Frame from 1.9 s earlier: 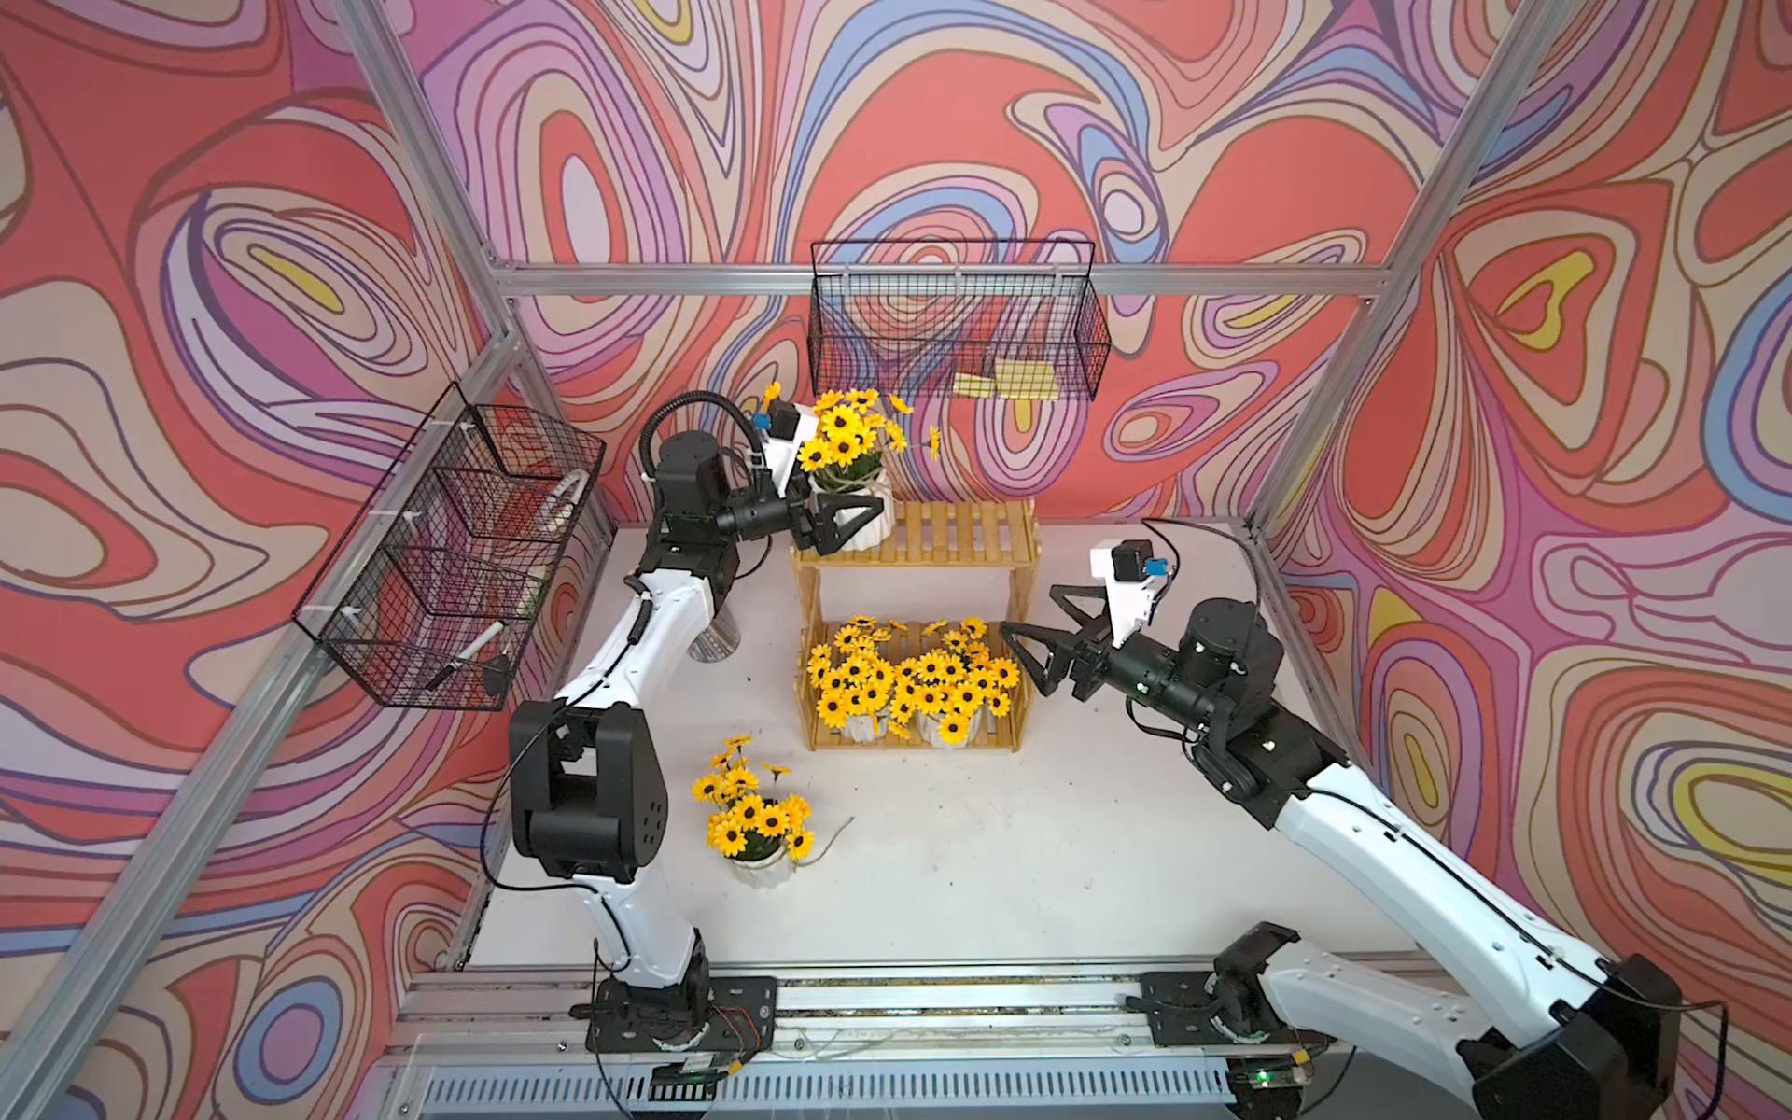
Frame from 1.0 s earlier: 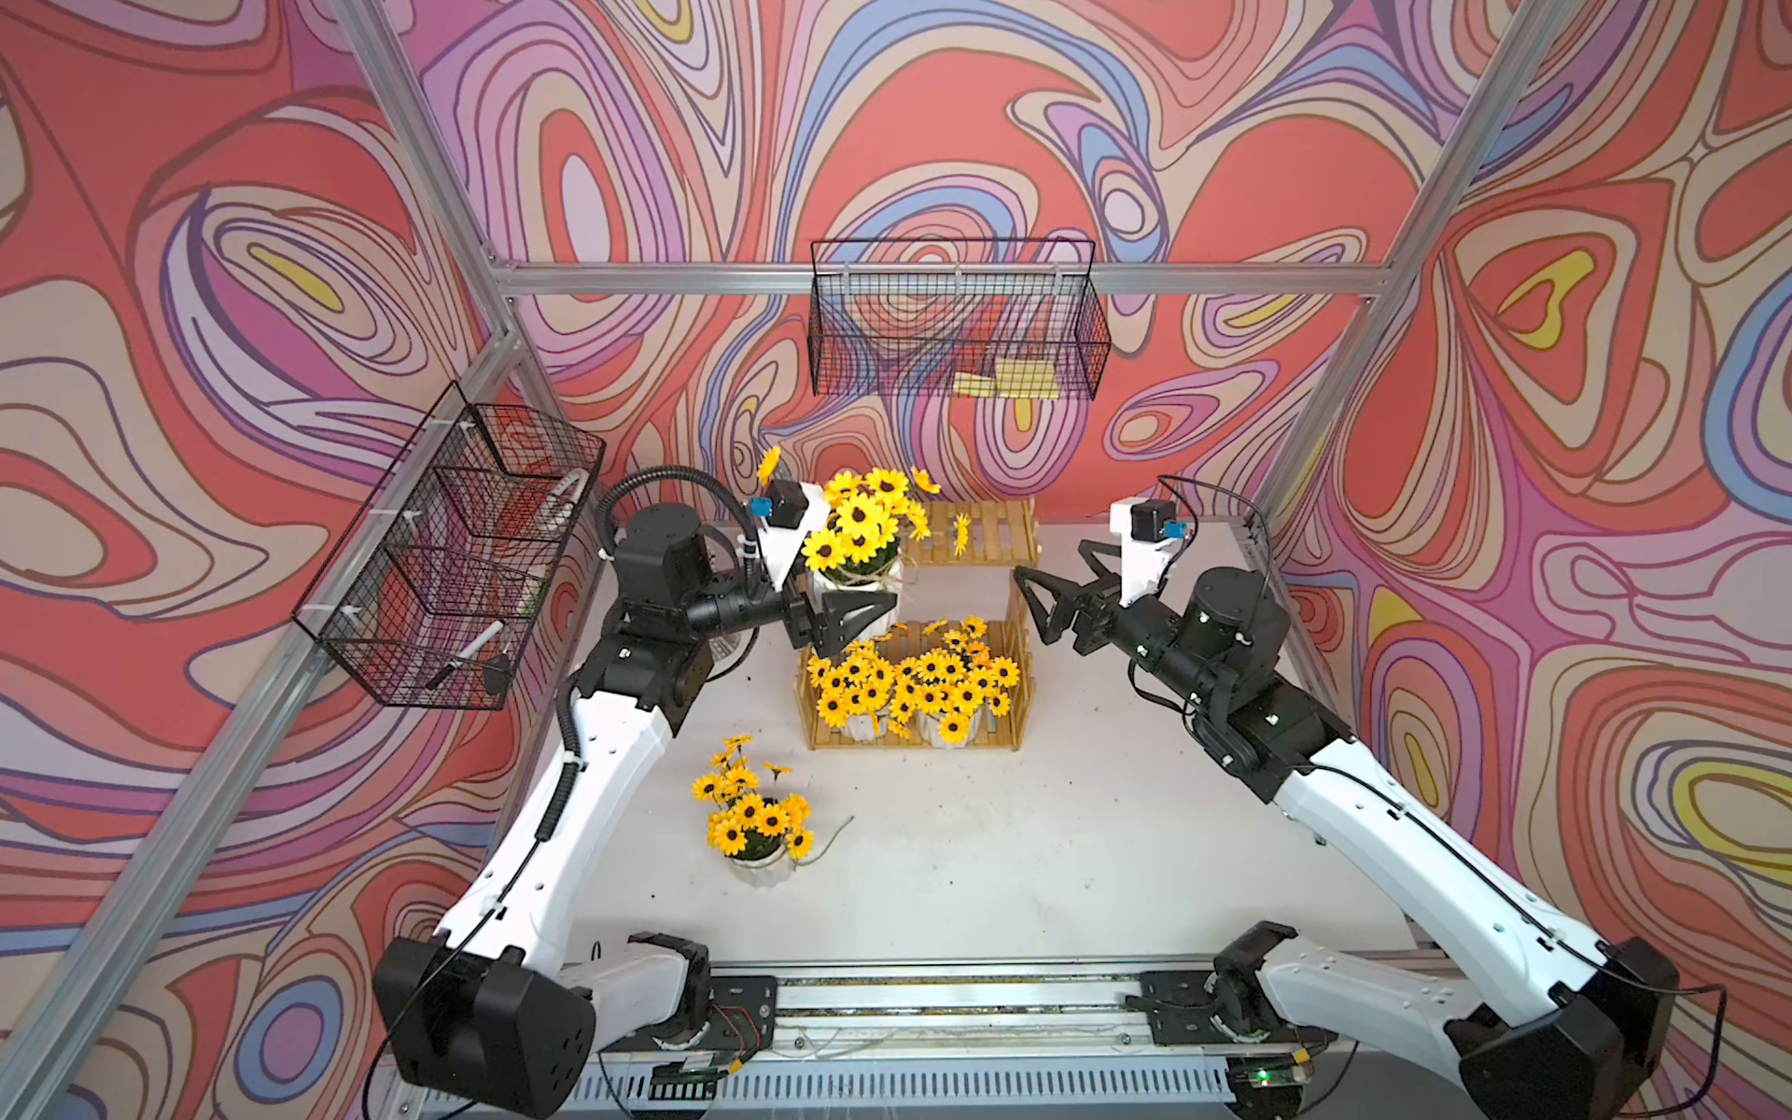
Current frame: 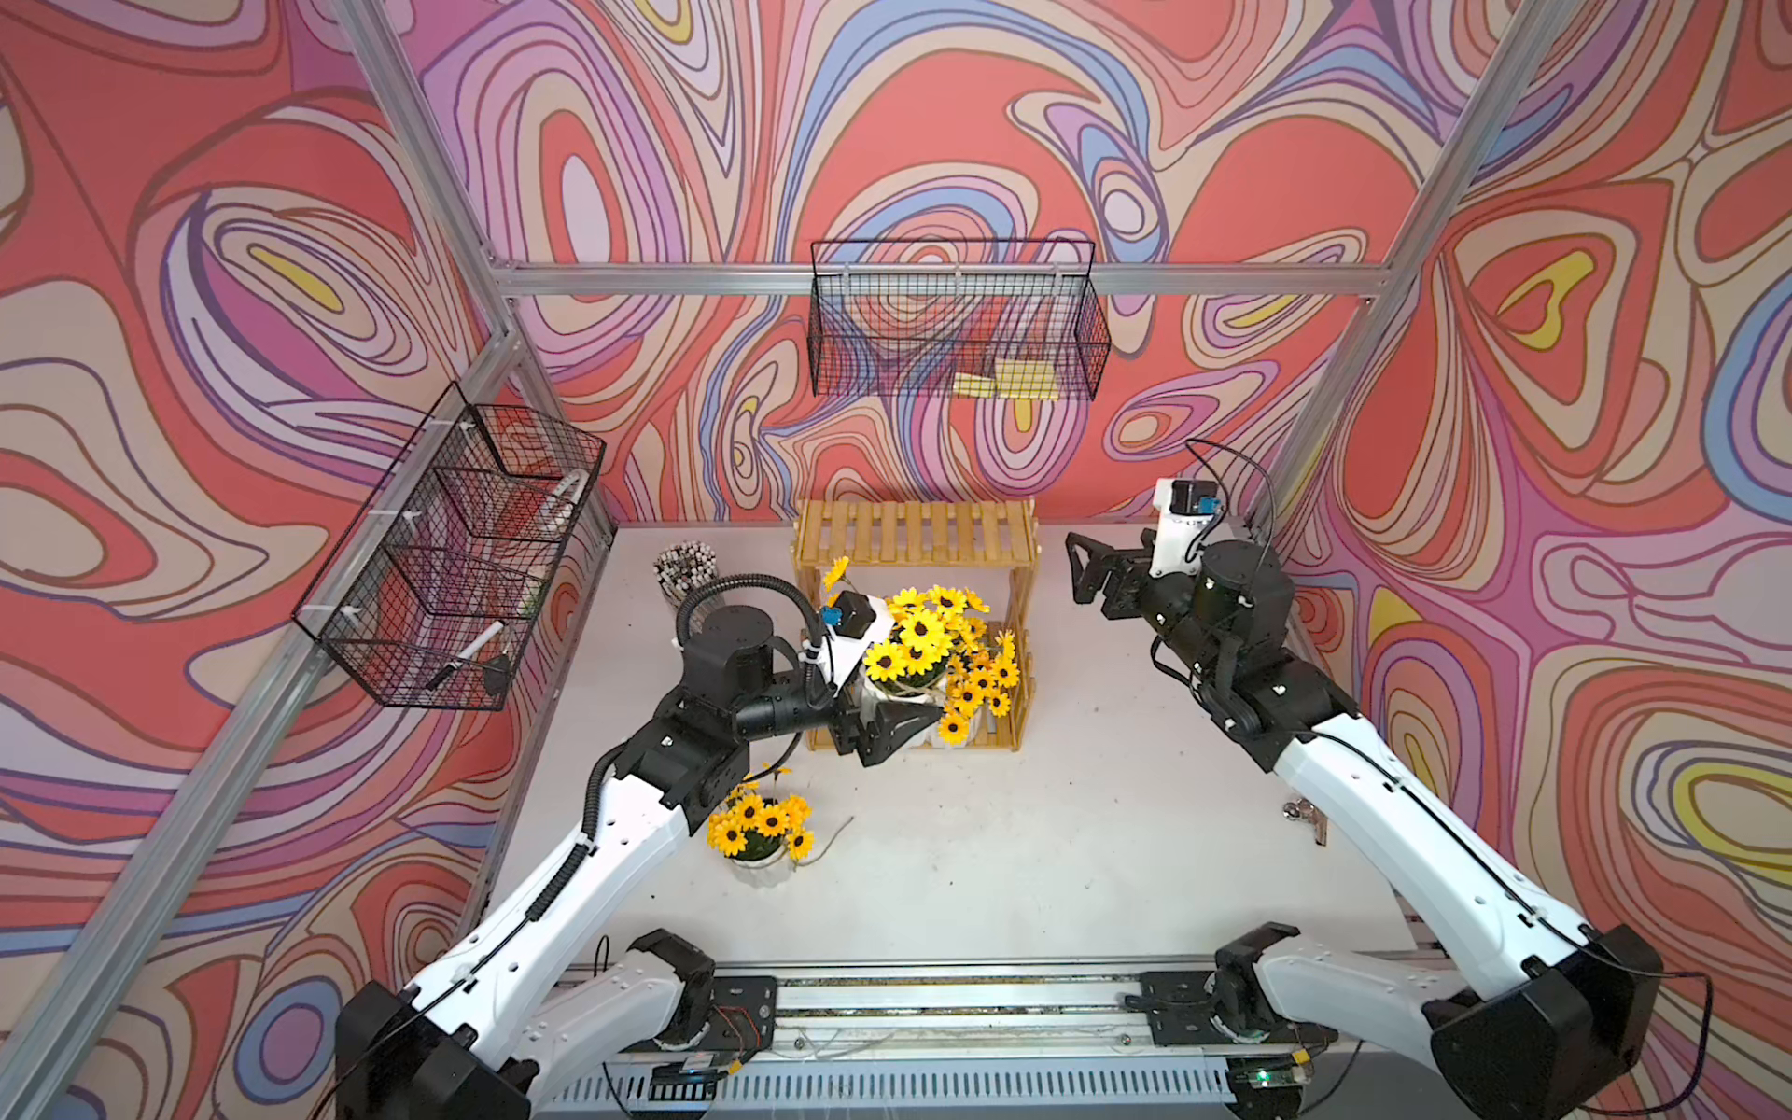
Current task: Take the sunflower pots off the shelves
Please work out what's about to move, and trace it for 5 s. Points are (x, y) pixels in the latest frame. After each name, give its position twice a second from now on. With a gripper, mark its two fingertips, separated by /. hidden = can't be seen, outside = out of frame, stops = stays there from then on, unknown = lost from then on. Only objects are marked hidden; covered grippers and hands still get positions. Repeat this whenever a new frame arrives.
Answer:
sunflower pot: (918, 650) (960, 680) (1014, 720) (1065, 759) (1093, 791) (1108, 805) (1112, 802) (1110, 801) stops
robot's left gripper: (907, 647)/(940, 712) (945, 675)/(977, 744) (997, 713)/(1028, 784) (1042, 750)/(1071, 823) (1072, 789)/(1102, 860) stops

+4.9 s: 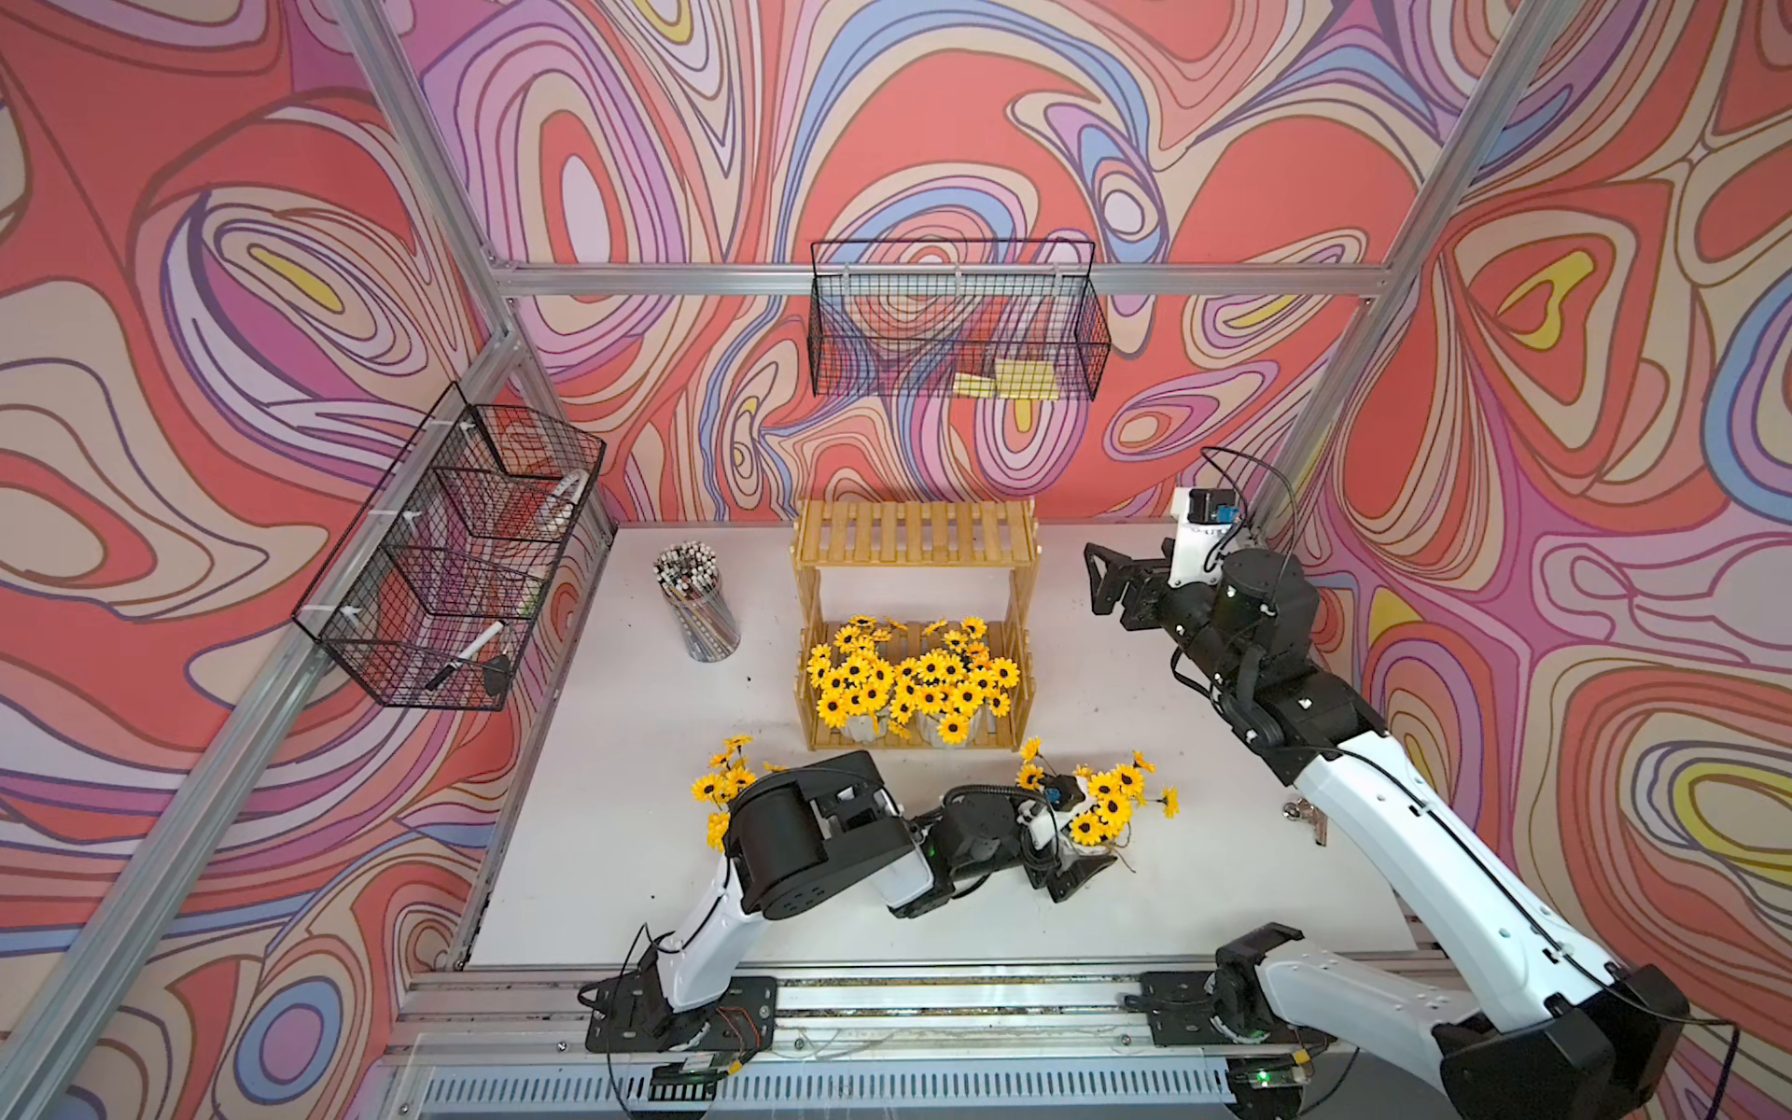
robot's left gripper: (1081, 791)/(1116, 862) (1071, 794)/(1105, 866) (1059, 787)/(1093, 864) (1047, 768)/(1082, 852) (965, 690)/(1027, 768) (806, 608)/(894, 646) (724, 582)/(821, 594) (711, 582)/(808, 591) (701, 581)/(799, 589) stops
robot's right gripper: (1089, 548)/(1162, 544) (1088, 548)/(1161, 544) (1084, 550)/(1156, 545) (1077, 556)/(1148, 549) (1063, 580)/(1131, 571) (989, 665)/(1058, 636) (901, 761)/(969, 719) (906, 790)/(973, 761) (912, 794)/(976, 766) (915, 769)/(978, 745) (926, 740)/(989, 719)

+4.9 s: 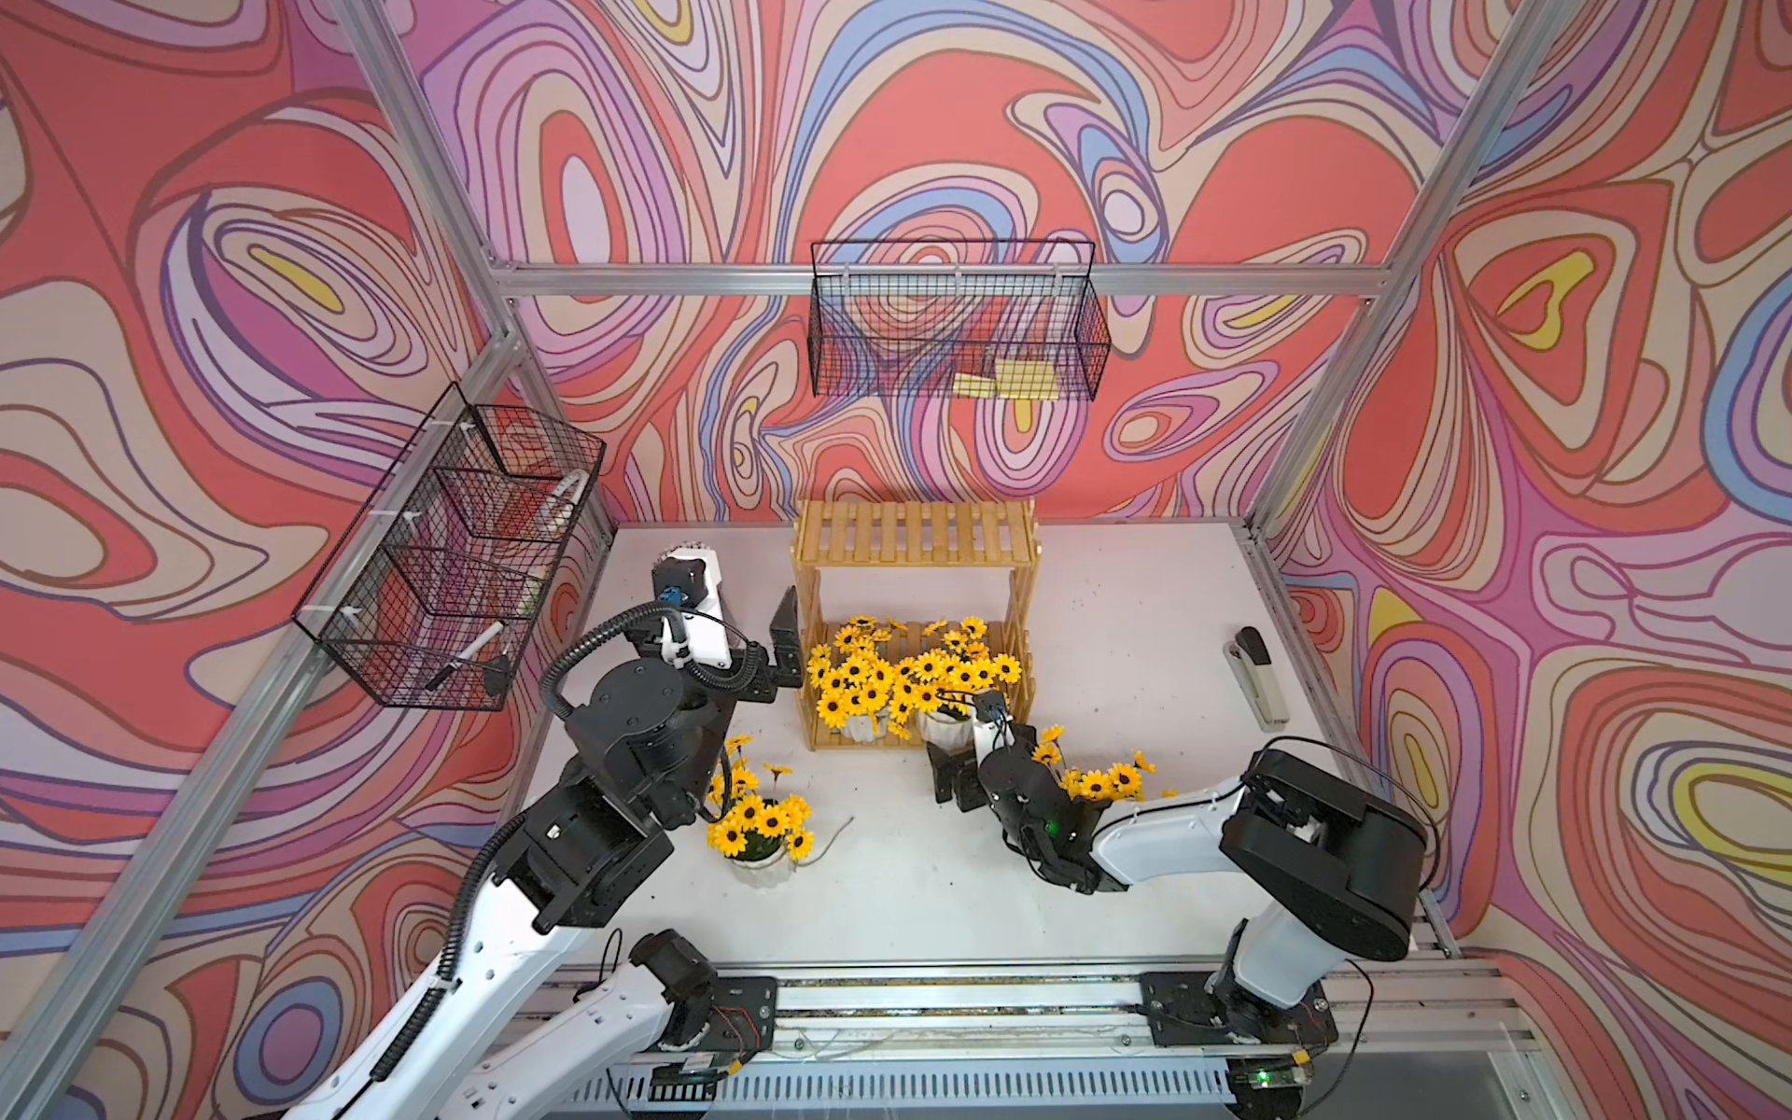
robot's right gripper: (929, 745)/(992, 725) (920, 731)/(981, 708) (918, 718)/(979, 694) (912, 702)/(973, 680) (909, 696)/(969, 676) (908, 695)/(968, 675) (909, 696)/(966, 675) (915, 700)/(971, 676) (915, 692)/(972, 666) (935, 699)/(993, 673) (937, 707)/(995, 677)

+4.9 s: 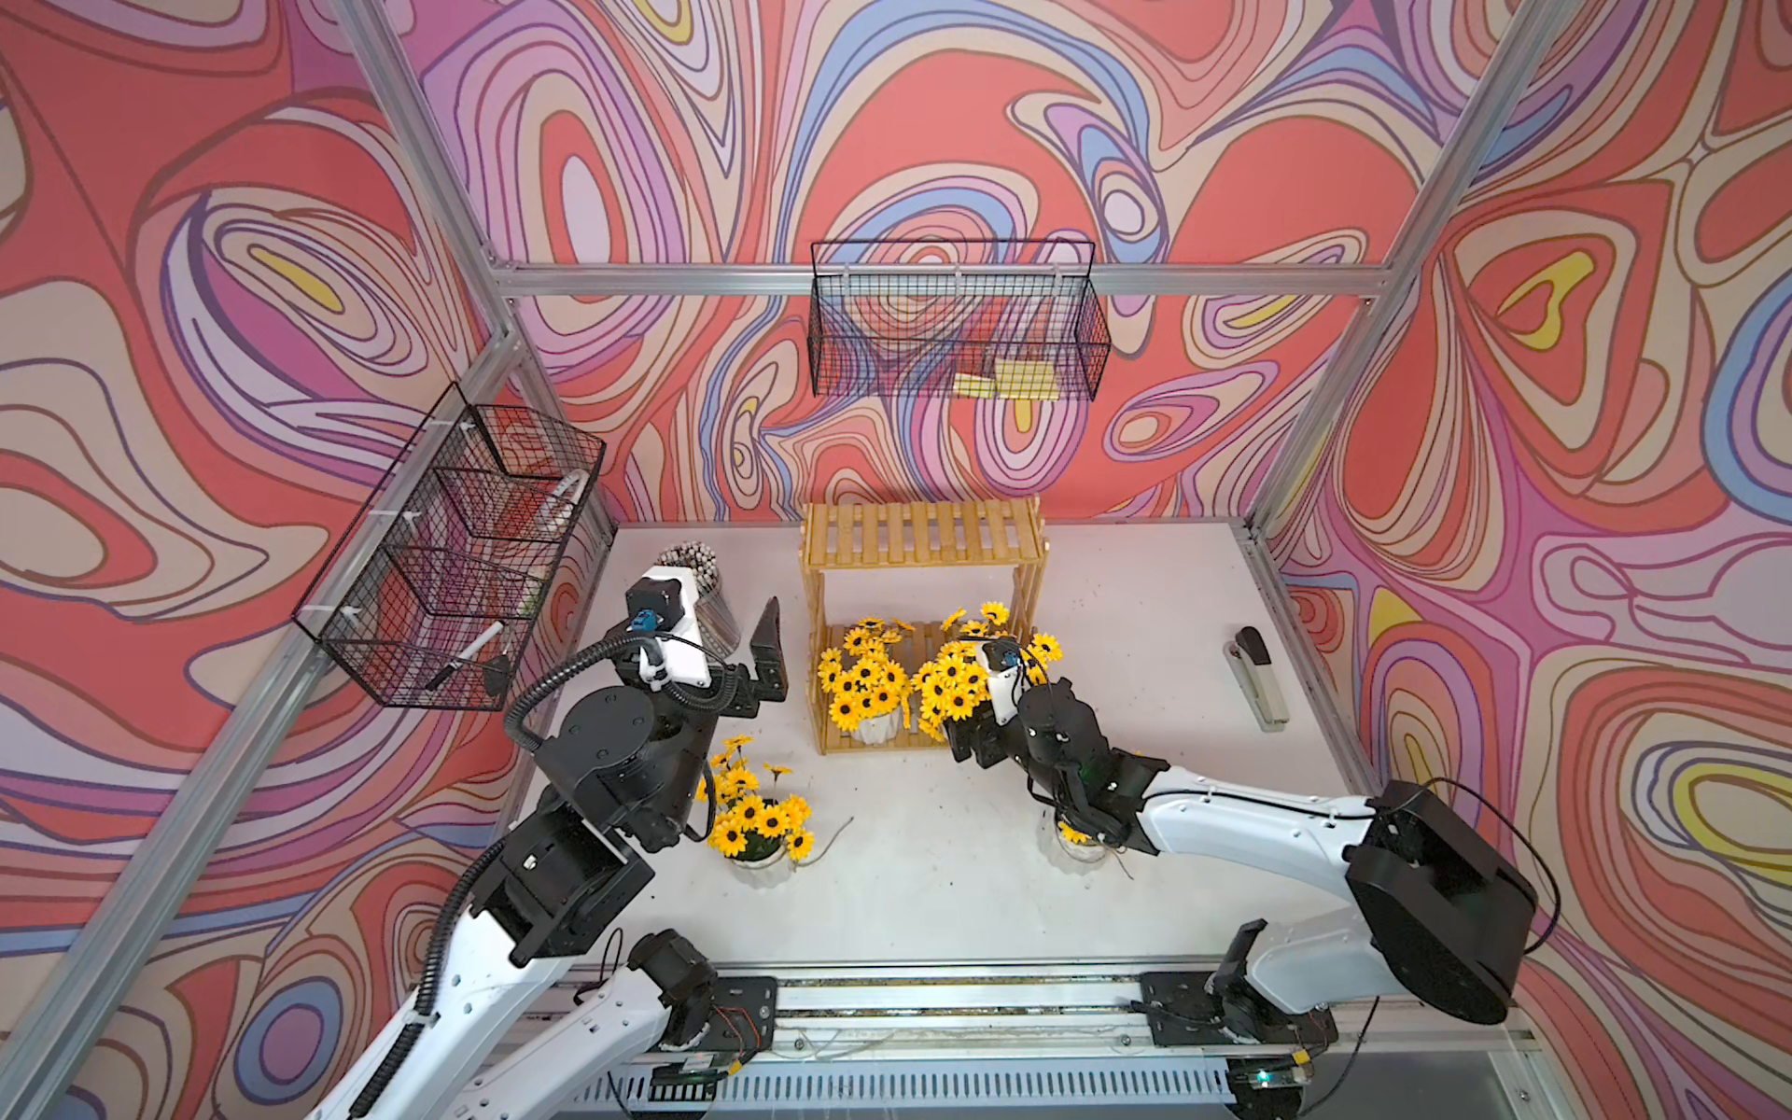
sunflower pot: (977, 689) (964, 713) (951, 738) (928, 773) (899, 804) (882, 819) (866, 825) (848, 829) (846, 829) (846, 831) (853, 842)
robot's right gripper: (938, 703)/(996, 675) (933, 723)/(990, 688) (917, 762)/(970, 717) (895, 800)/(943, 749) (868, 832)/(911, 776) (859, 852)/(899, 795) (845, 862)/(882, 804) (827, 860)/(862, 801) (826, 859)/(862, 799) (827, 864)/(866, 800) (837, 876)/(872, 810)

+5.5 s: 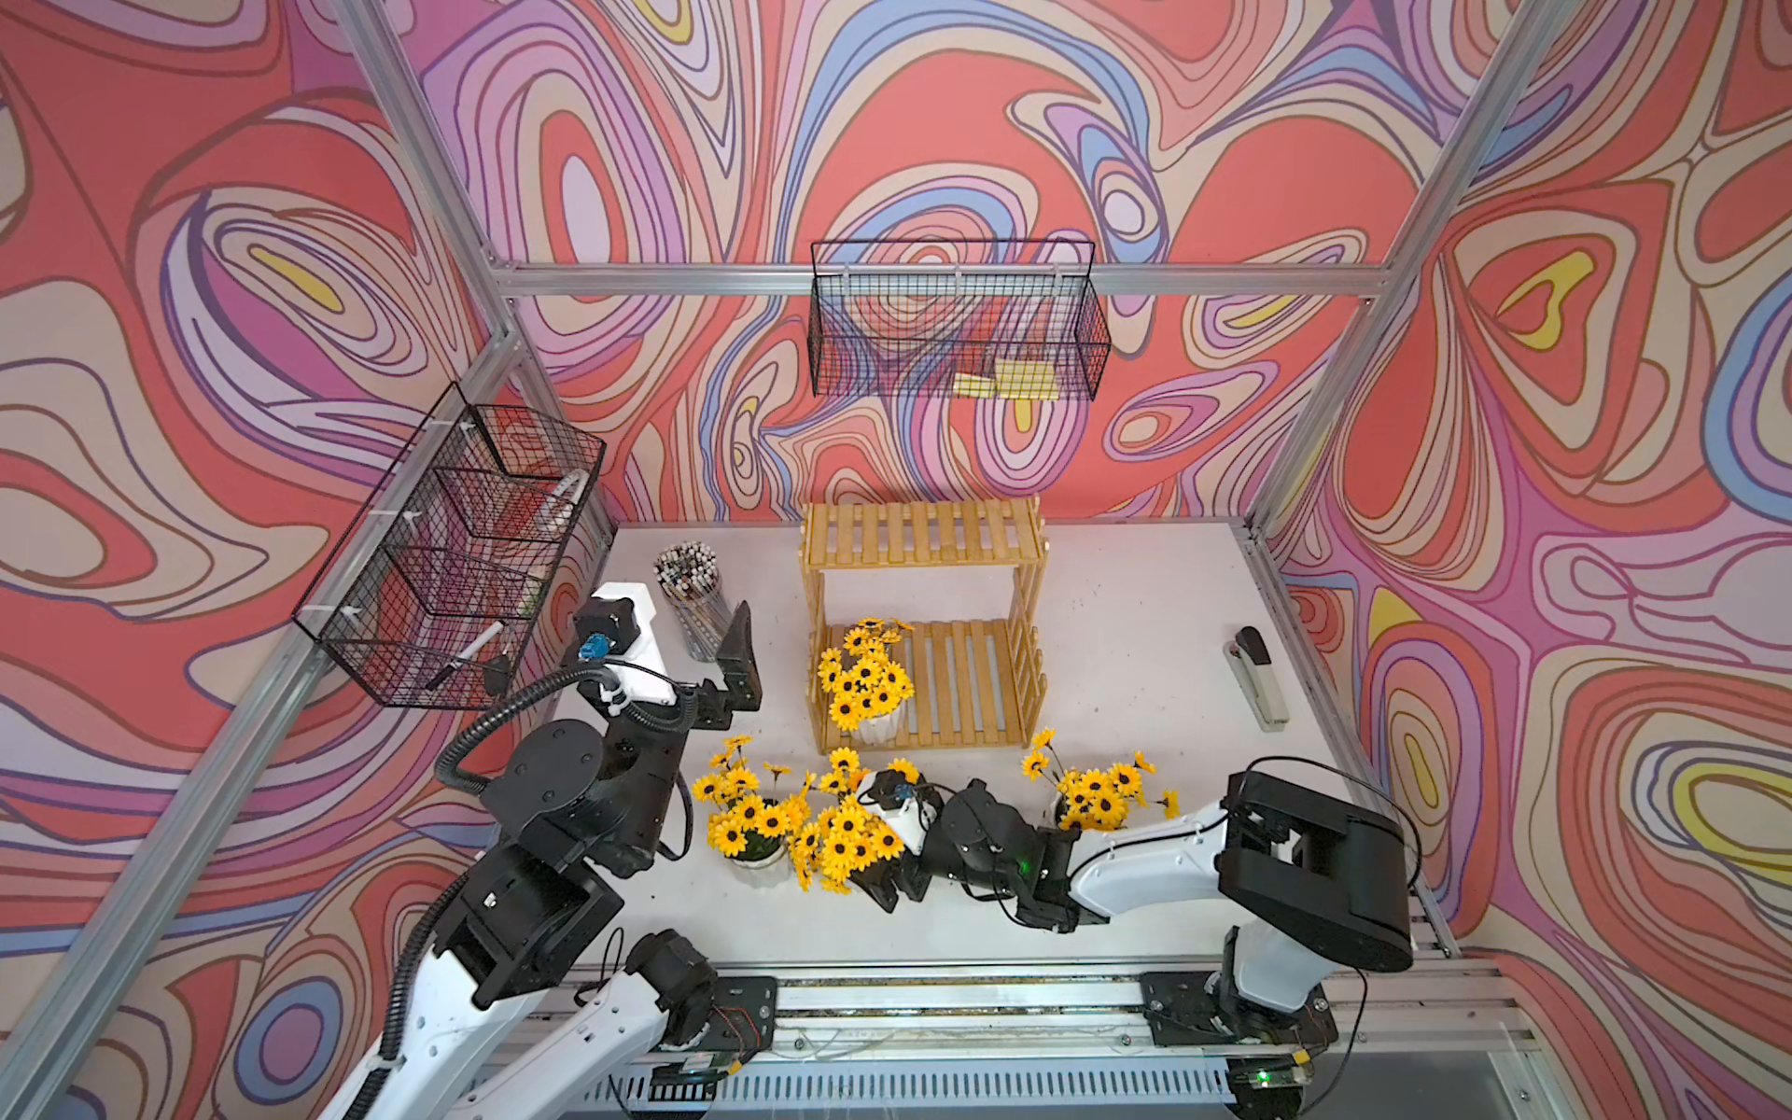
robot's left gripper: (641, 599)/(747, 604) (649, 598)/(754, 603) (670, 590)/(774, 603) (717, 575)/(815, 600) (711, 572)/(806, 592) (710, 570)/(804, 589) (699, 565)/(794, 580) stops
robot's right gripper: (836, 866)/(871, 797) (869, 871)/(902, 799) (907, 820)/(954, 761) (901, 726)/(950, 684) (895, 739)/(940, 703) (877, 733)/(918, 697) (864, 719)/(904, 683) (854, 712)/(892, 675) (847, 709)/(884, 669) stops

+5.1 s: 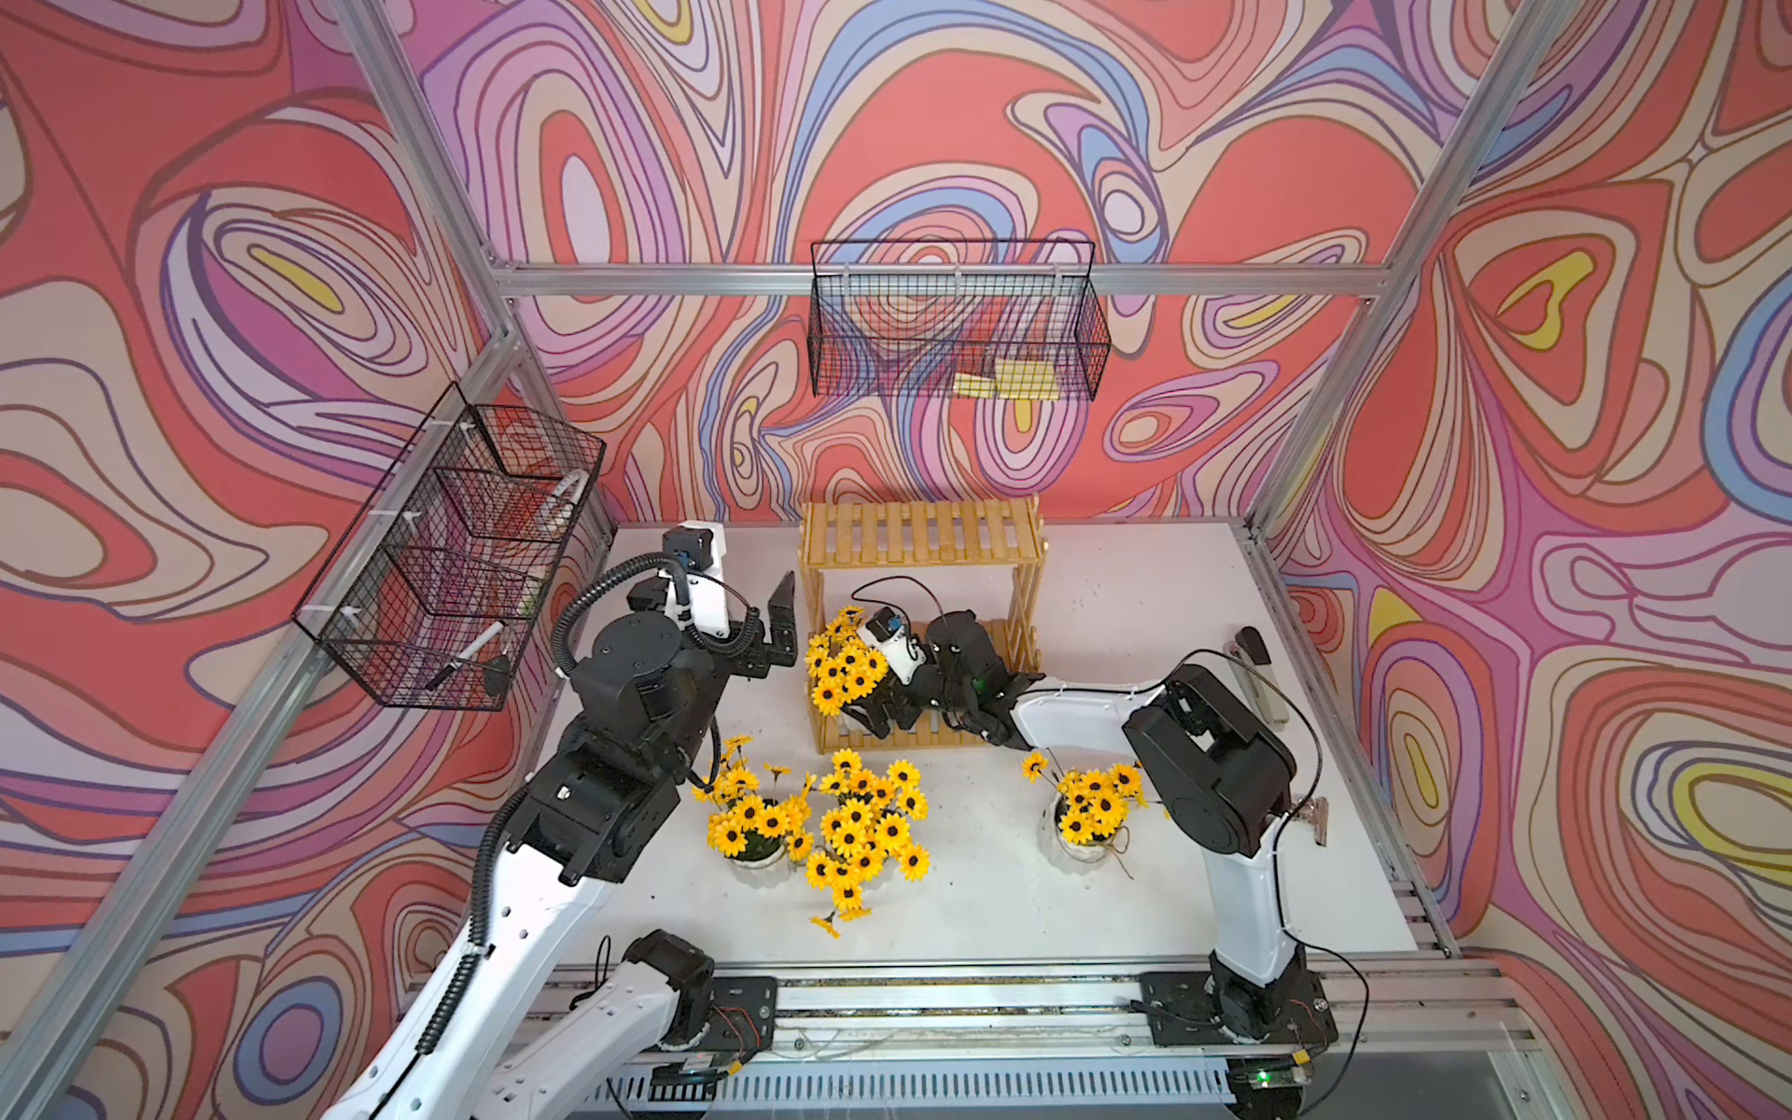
sunflower pot: (851, 672) (847, 670) (846, 669) (846, 670) (858, 675) (873, 679) (896, 687) (920, 696) (943, 719) (955, 758) (952, 790)
robot's right gripper: (840, 704)/(875, 661) (838, 704)/(872, 659) (833, 702)/(866, 659) (840, 705)/(873, 662) (854, 710)/(890, 667) (862, 713)/(899, 670) (870, 705)/(908, 662) (899, 720)/(940, 676) (930, 755)/(972, 708) (942, 793)/(984, 744) (948, 823)/(991, 776)

